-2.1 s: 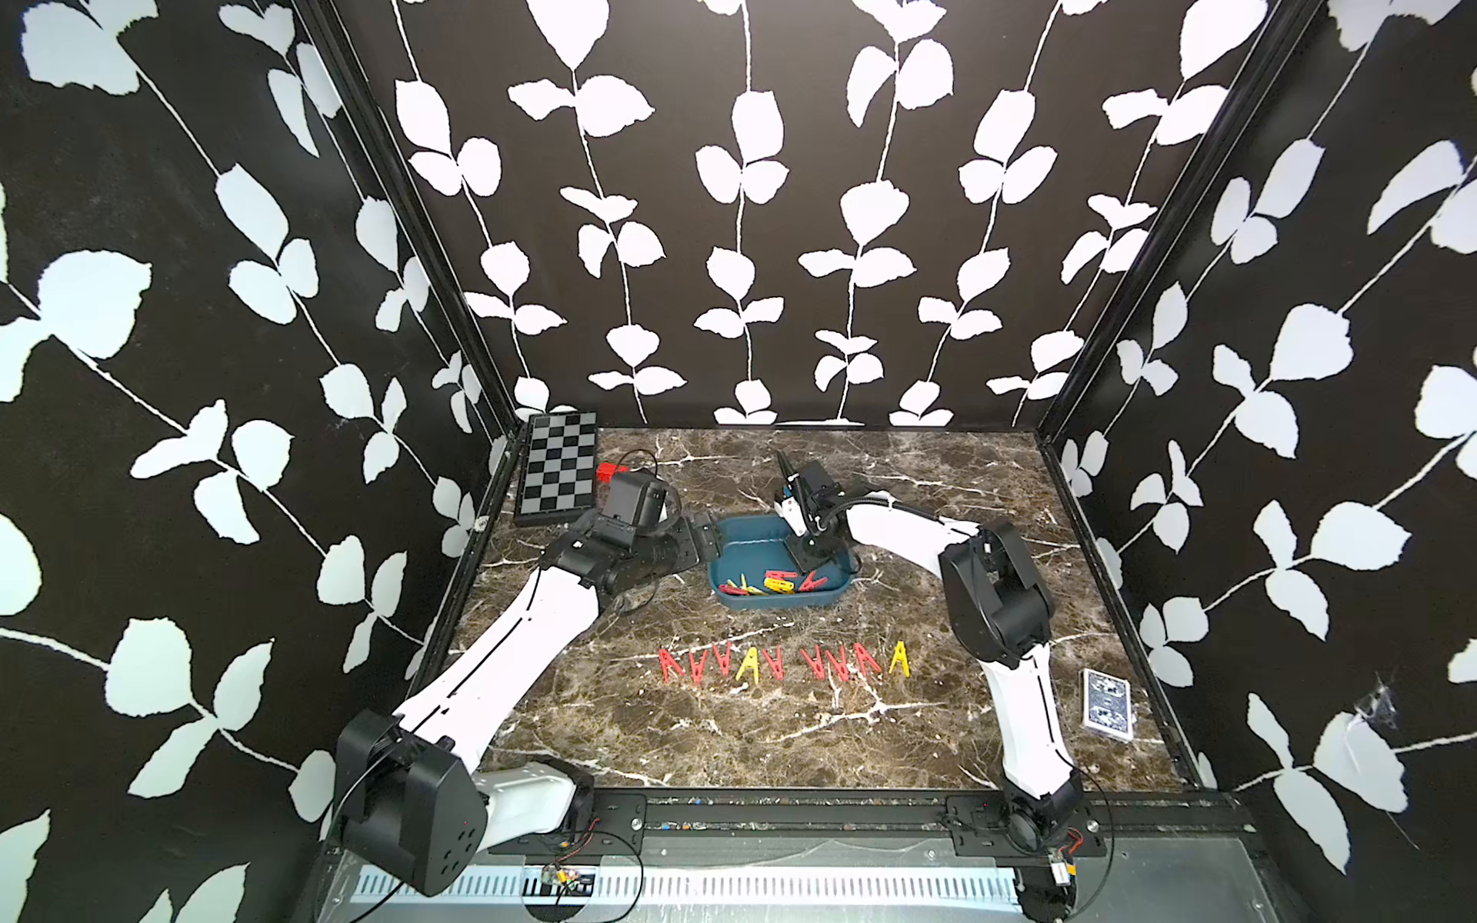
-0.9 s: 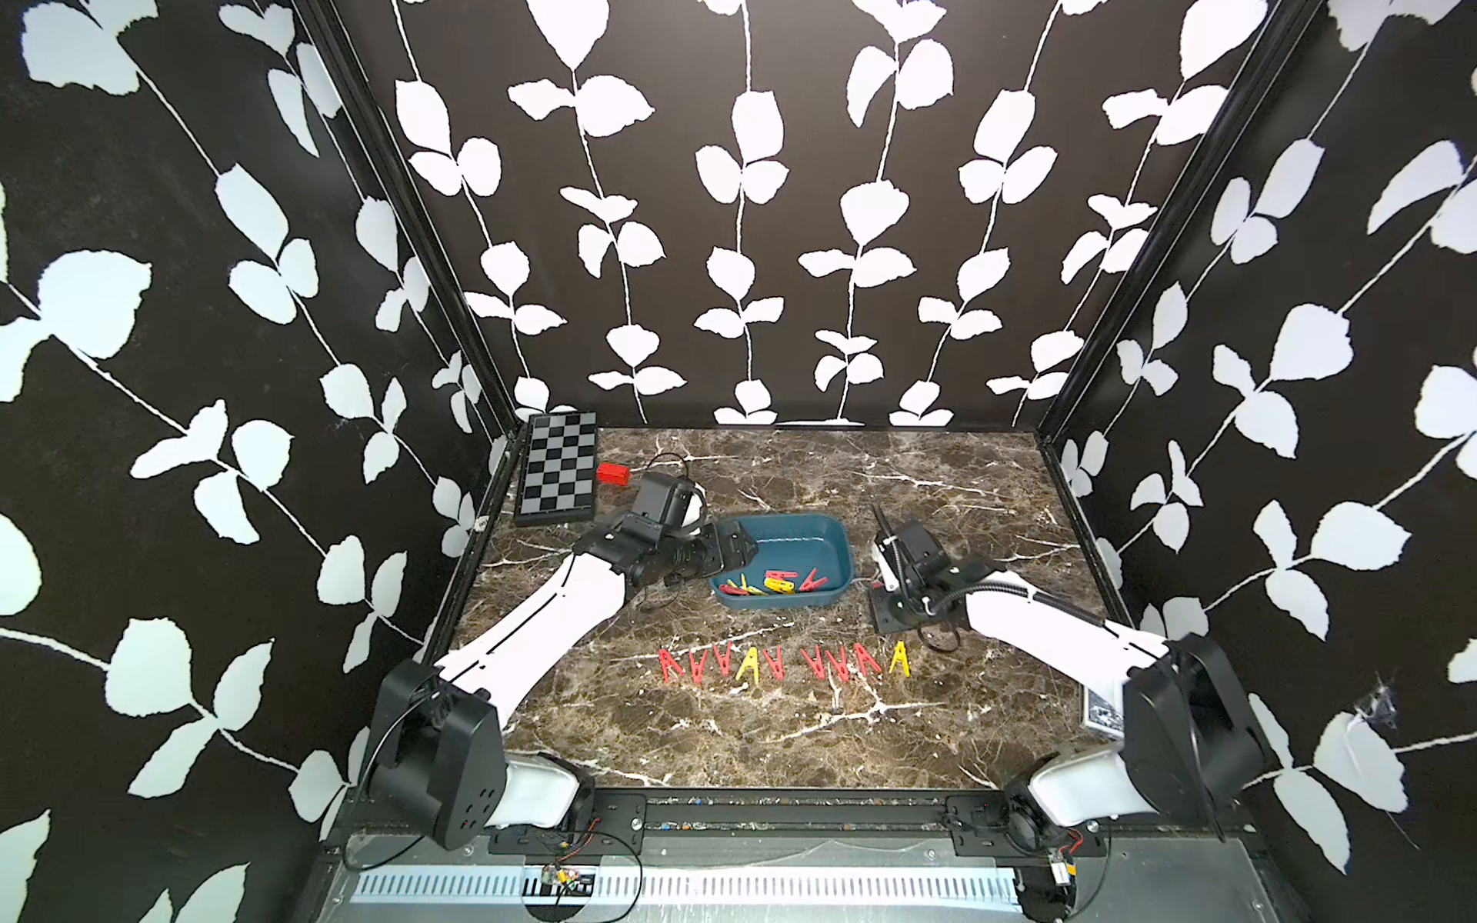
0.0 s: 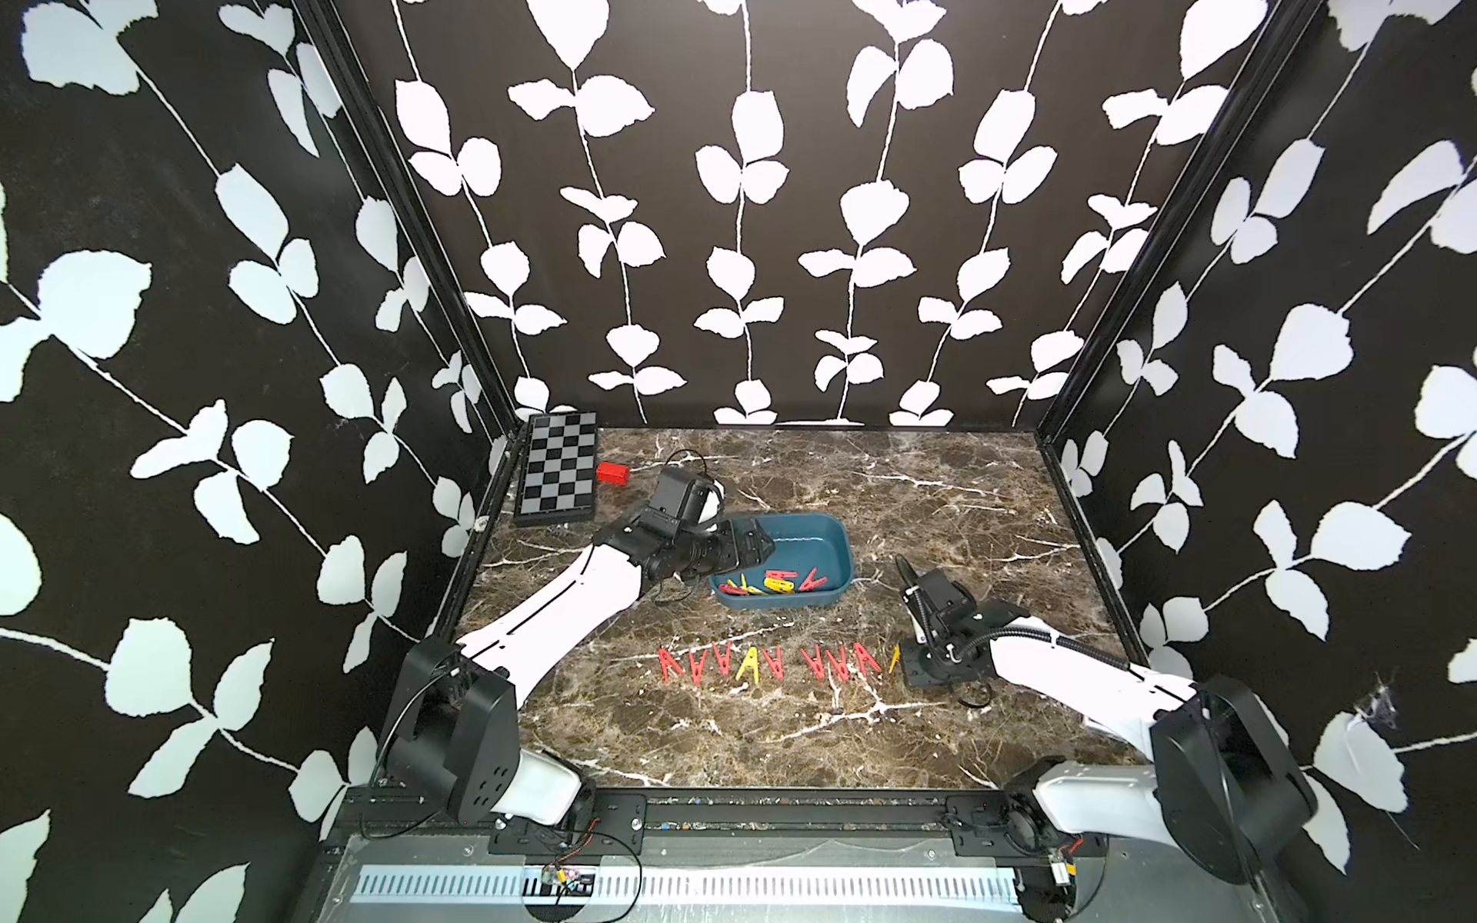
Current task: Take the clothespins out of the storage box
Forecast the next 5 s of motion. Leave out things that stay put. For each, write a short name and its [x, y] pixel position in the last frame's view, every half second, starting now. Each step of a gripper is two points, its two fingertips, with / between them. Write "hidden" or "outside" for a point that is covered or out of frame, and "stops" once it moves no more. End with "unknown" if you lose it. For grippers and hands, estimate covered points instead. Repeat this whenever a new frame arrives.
red clothespin: [810, 581] [810, 581] [810, 581] [810, 581] [810, 581] [809, 581] [806, 584] [798, 569] [784, 556] [782, 550] [789, 545]
red clothespin: [780, 577] [780, 577] [780, 577] [780, 577] [780, 577] [777, 577] [774, 581] [772, 574] [768, 561] [772, 552] [782, 545]
red clothespin: [734, 588] [734, 588] [734, 588] [734, 588] [734, 588] [731, 588] [728, 593] [724, 590] [718, 579] [722, 567] [734, 554]
yellow clothespin: [780, 584] [780, 584] [780, 584] [780, 584] [780, 584] [777, 584] [774, 588] [765, 581] [754, 566] [757, 555] [768, 545]
yellow clothespin: [778, 586] [778, 586] [778, 586] [778, 586] [778, 586] [775, 586] [770, 590] [757, 586] [746, 573] [750, 562] [762, 551]
yellow clothespin: [748, 586] [748, 586] [748, 586] [748, 586] [748, 586] [745, 586] [740, 592] [737, 588] [732, 577] [735, 564] [745, 549]
left gripper: [773, 551]/[768, 533] [771, 551]/[764, 533] [757, 554]/[755, 533] [744, 554]/[742, 533] [727, 554]/[725, 533] [719, 562]/[718, 544] [712, 573]/[715, 558] [703, 581]/[709, 569] [698, 578]/[705, 568] [709, 571]/[713, 559] [729, 565]/[729, 549]
right gripper: [912, 678]/[909, 667] [912, 678]/[907, 660] [875, 614]/[872, 591] [852, 572]/[848, 549] [827, 557]/[822, 534] [820, 553]/[815, 531] [835, 562]/[831, 539] [842, 568]/[840, 542] [844, 569]/[844, 544] [830, 570]/[828, 546] [801, 570]/[796, 549]

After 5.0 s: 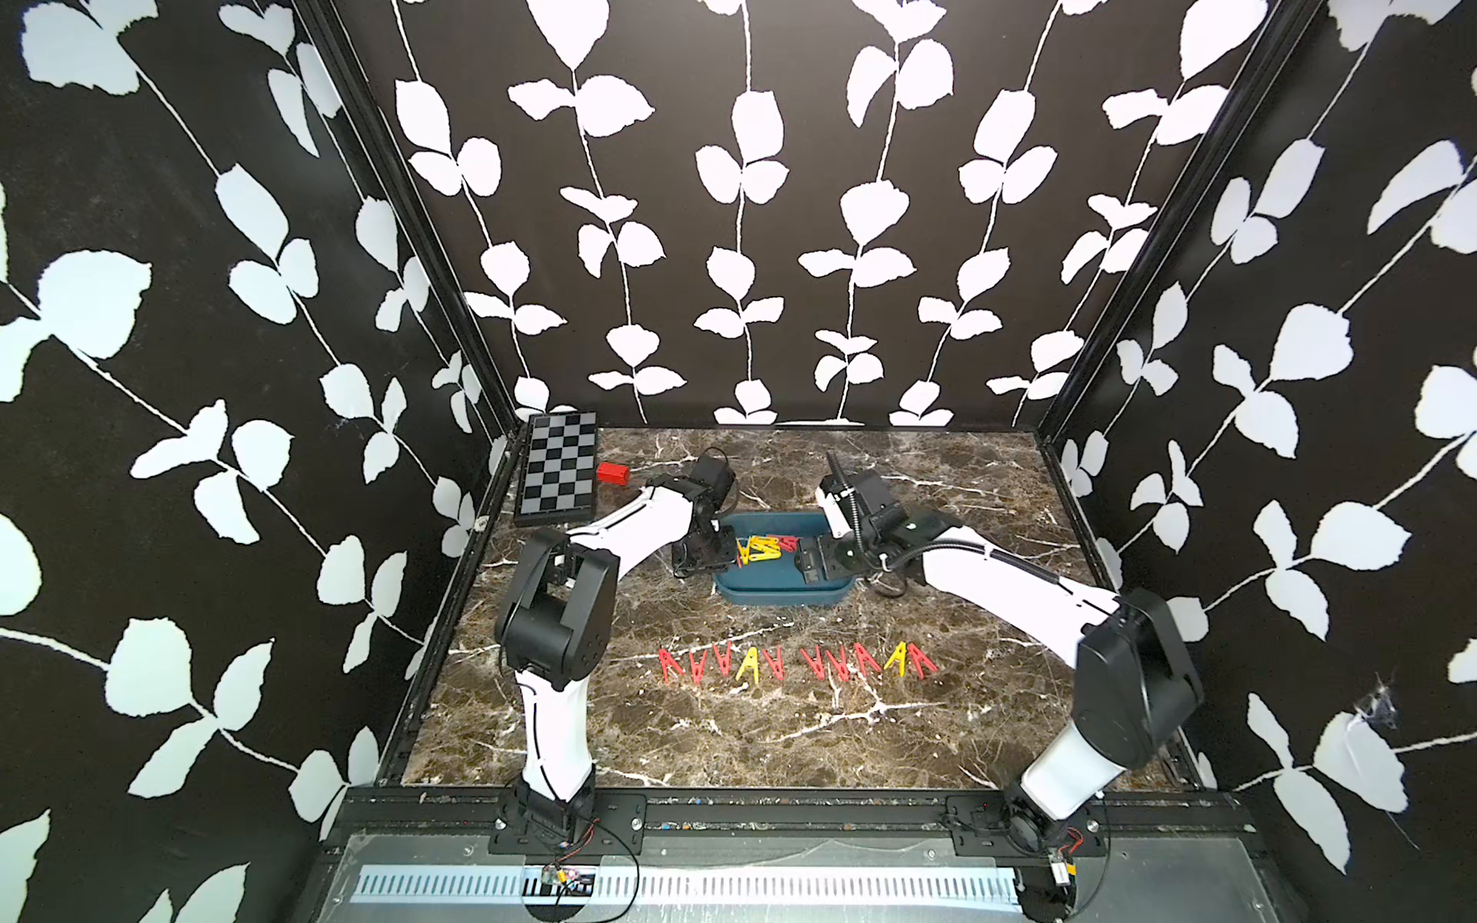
red clothespin: [789, 545] hidden [789, 545] [789, 545] [792, 547] hidden hidden hidden hidden hidden [951, 667]
left gripper: [729, 565]/[729, 549] [741, 549]/[738, 528] [732, 528]/[729, 505] [732, 524]/[729, 501] [725, 528]/[722, 508] [729, 535]/[727, 512] [745, 537]/[742, 516] [757, 538]/[753, 517] stops
right gripper: [801, 570]/[796, 549] [789, 563]/[782, 542] [803, 563]/[796, 545] [798, 561]/[792, 545] [796, 558]/[792, 549] [810, 570]/[805, 561] [852, 576]/[850, 566] [907, 617]/[905, 608] [931, 659]/[929, 650] [937, 669]/[934, 660] [937, 671]/[932, 658]

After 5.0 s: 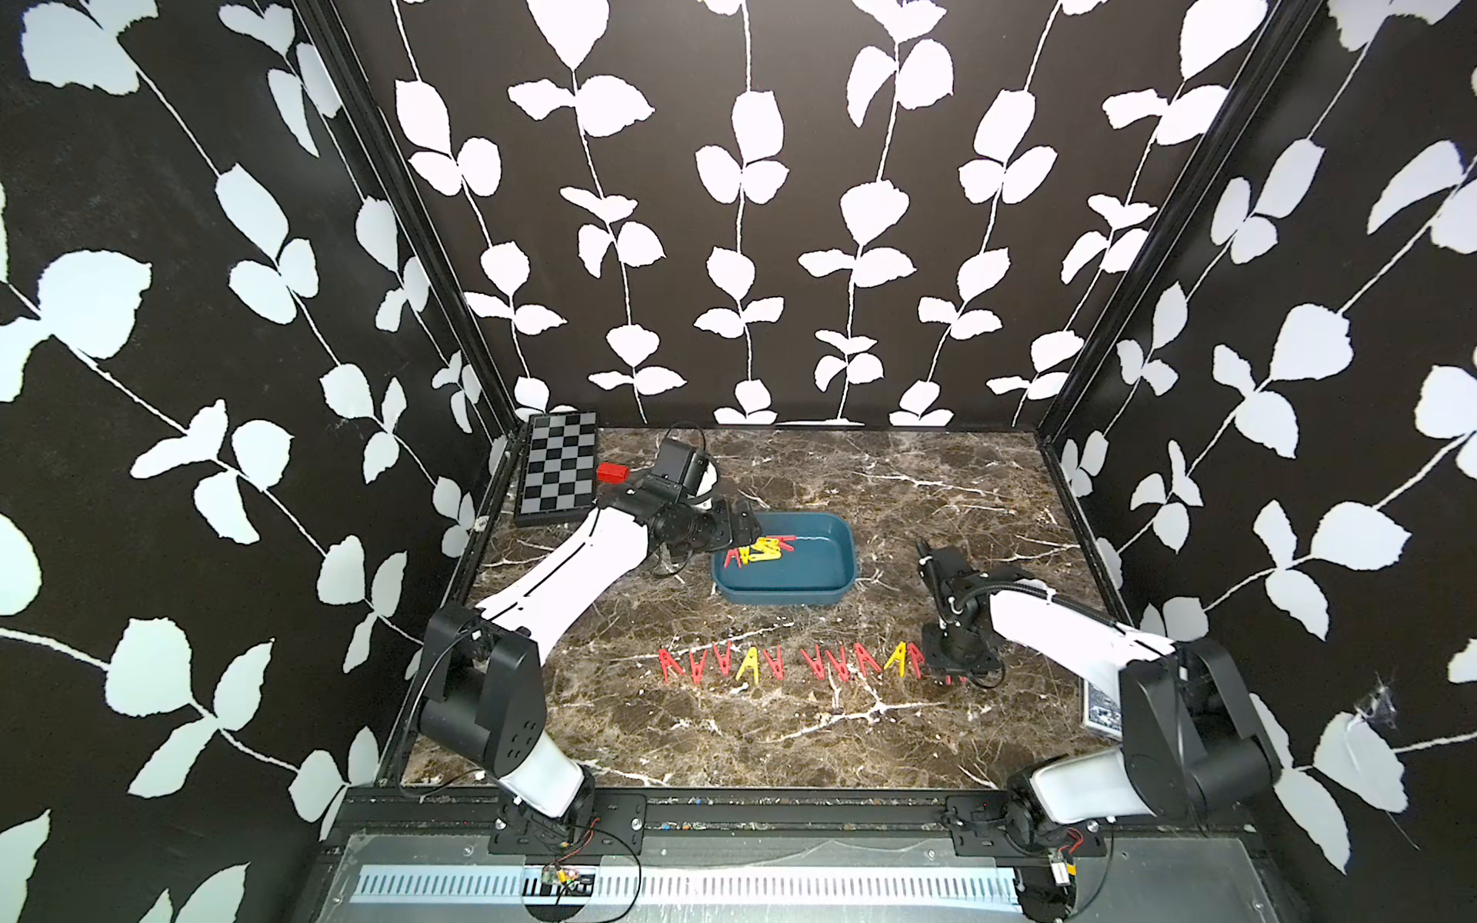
left gripper: [757, 540]/[755, 517] [755, 544]/[752, 520] [753, 547]/[749, 522] [752, 549]/[748, 524] [752, 548]/[748, 524] [752, 547]/[748, 524] [753, 547]/[748, 524] [758, 548]/[753, 525] [779, 554]/[777, 531] [801, 560]/[801, 537] [812, 562]/[812, 540]
right gripper: [937, 671]/[932, 658] [887, 624]/[883, 606] [838, 576]/[833, 555] [795, 548]/[791, 525] [789, 552]/[783, 531] [788, 554]/[781, 539] [788, 558]/[782, 549] [809, 571]/[804, 562] [853, 594]/[849, 585] [896, 618]/[894, 609] [919, 626]/[916, 617]

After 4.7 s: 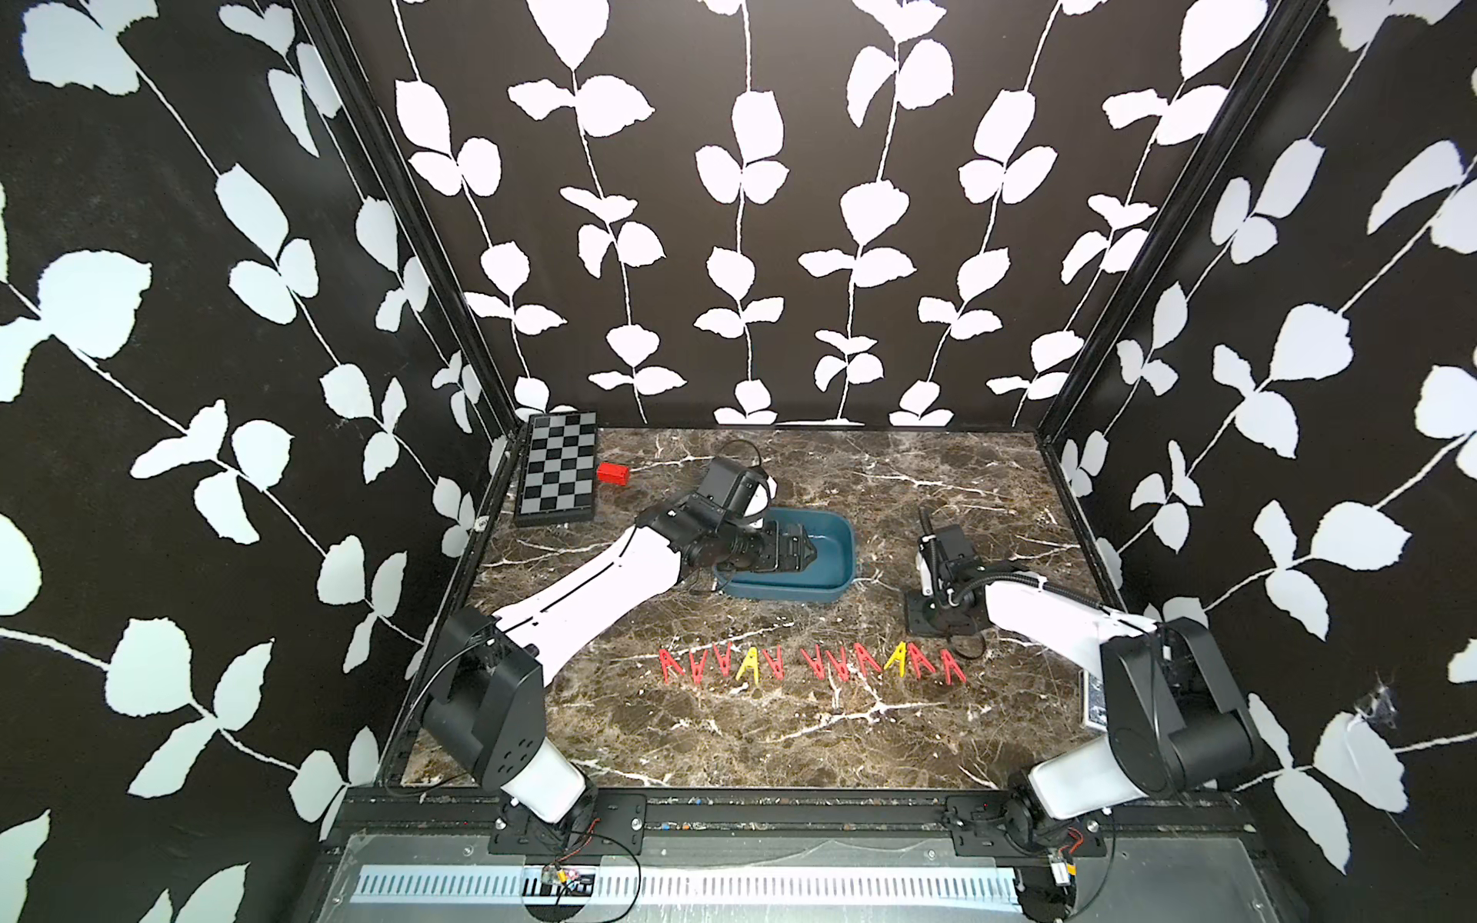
left gripper: [810, 563]/[810, 540] [814, 561]/[814, 540] [810, 560]/[810, 539] [792, 556]/[792, 533] [760, 555]/[765, 538] [745, 559]/[756, 546] [742, 559]/[753, 549] [738, 557]/[749, 549] [734, 555]/[743, 549] [730, 554]/[737, 549] [722, 549]/[729, 545]
right gripper: [914, 628]/[912, 618] [922, 626]/[919, 616] [915, 619]/[912, 602] [877, 581]/[875, 557] [852, 555]/[852, 532] [837, 549]/[837, 527] [832, 549]/[832, 528] [830, 549]/[830, 528] [827, 550]/[828, 529] [821, 551]/[823, 530] [812, 551]/[815, 531]

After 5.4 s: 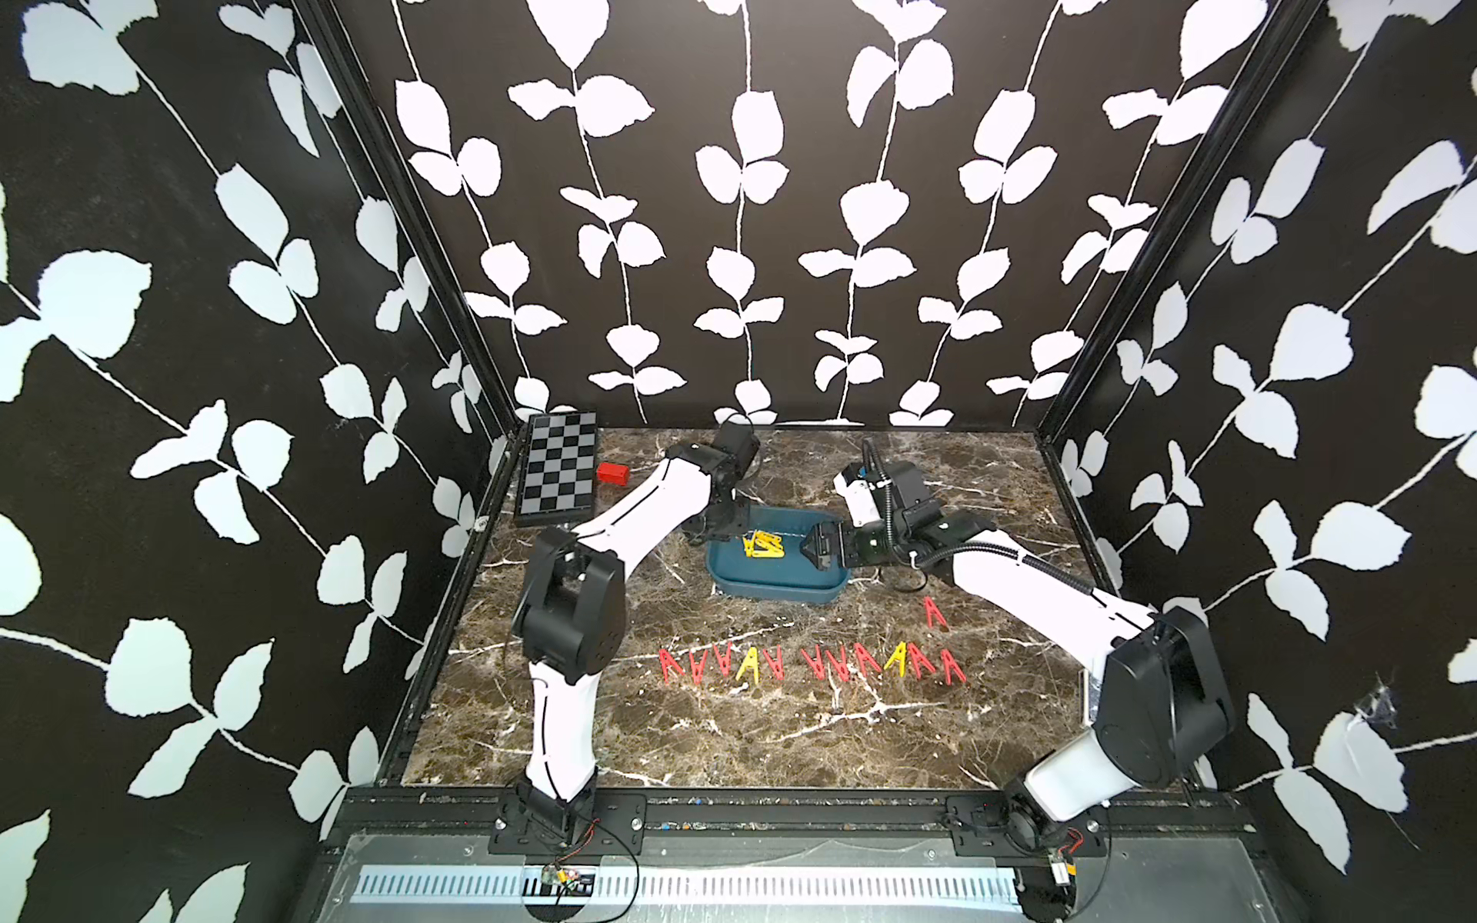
left gripper: [713, 540]/[720, 535] [688, 577]/[695, 572] [685, 607]/[695, 602] [687, 612]/[696, 607] [687, 615]/[698, 610] [685, 617]/[700, 612] [686, 613]/[704, 607] [700, 587]/[714, 572] [720, 563]/[725, 543] [733, 556]/[732, 535] [735, 556]/[733, 535]
right gripper: [803, 556]/[805, 535] [775, 556]/[775, 538] [764, 563]/[764, 545] [764, 561]/[764, 543] [764, 562]/[764, 543] [765, 564]/[764, 545] [767, 563]/[764, 544] [770, 550]/[766, 530] stops

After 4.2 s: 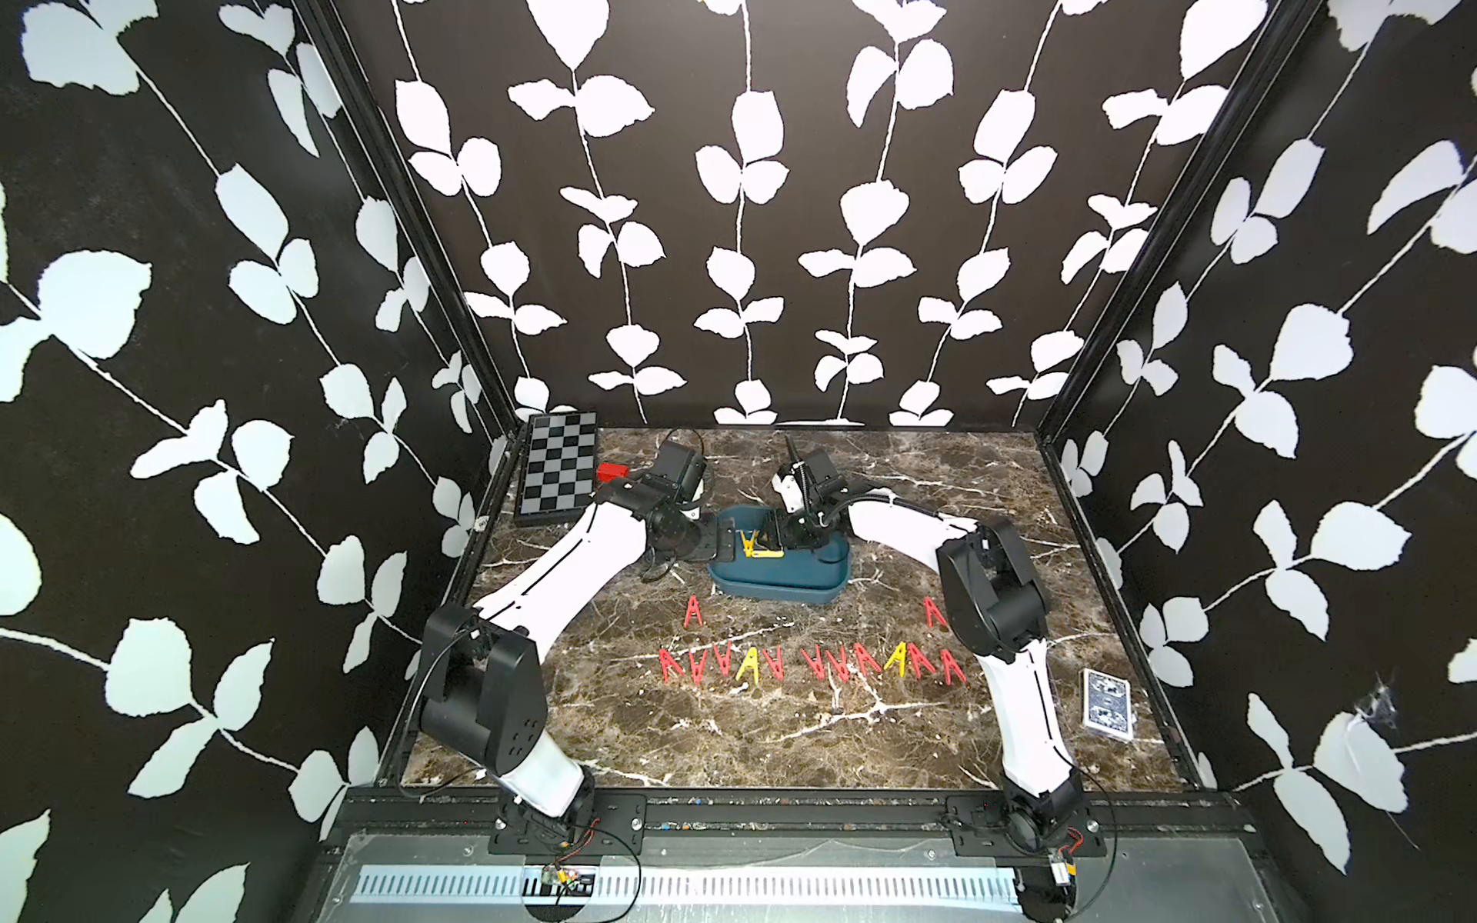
yellow clothespin: [762, 540] [762, 539] [762, 538] [763, 536] [772, 523] [817, 537] [870, 568] hidden hidden hidden [884, 614]
left gripper: [732, 556]/[732, 535] [733, 556]/[733, 535] [735, 556]/[734, 535] [734, 555]/[732, 534] [736, 551]/[733, 529] [757, 552]/[755, 529] [785, 557]/[783, 534] [788, 558]/[785, 535] [785, 556]/[783, 535] [781, 556]/[779, 535] [767, 551]/[770, 532]
right gripper: [764, 540]/[762, 521] [765, 540]/[763, 524] [766, 540]/[764, 527] [767, 539]/[765, 528] [775, 528]/[775, 517] [819, 545]/[819, 534] [873, 591]/[873, 579] [876, 616]/[876, 605] [875, 626]/[875, 614] [869, 617]/[871, 597] [846, 578]/[848, 556]

